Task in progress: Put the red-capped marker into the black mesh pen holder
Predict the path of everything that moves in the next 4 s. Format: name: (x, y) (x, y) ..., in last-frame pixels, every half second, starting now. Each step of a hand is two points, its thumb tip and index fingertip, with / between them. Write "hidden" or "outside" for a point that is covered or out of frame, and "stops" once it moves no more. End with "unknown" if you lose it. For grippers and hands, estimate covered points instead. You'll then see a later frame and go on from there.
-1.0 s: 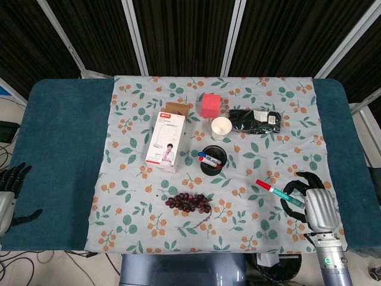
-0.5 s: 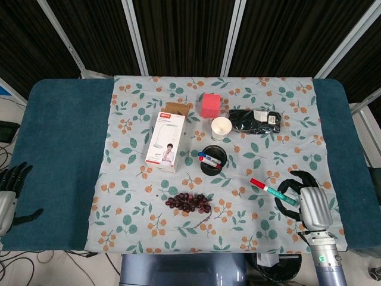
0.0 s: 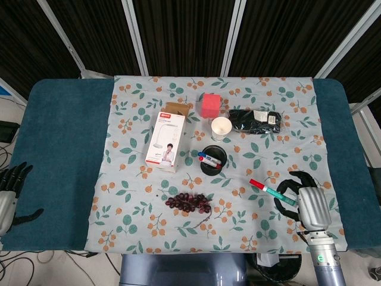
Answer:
red-capped green marker: (274, 193) (262, 178) (248, 160) (241, 153) (235, 157) (229, 161) hidden (220, 162) (220, 162)
right robot hand: (275, 199)/(278, 191) (264, 183)/(266, 175) (251, 166)/(251, 158) (243, 158)/(241, 149) (236, 162)/(232, 152) (229, 165)/(224, 152) (225, 167)/(217, 140) (234, 171)/(224, 139) (268, 180)/(261, 141)

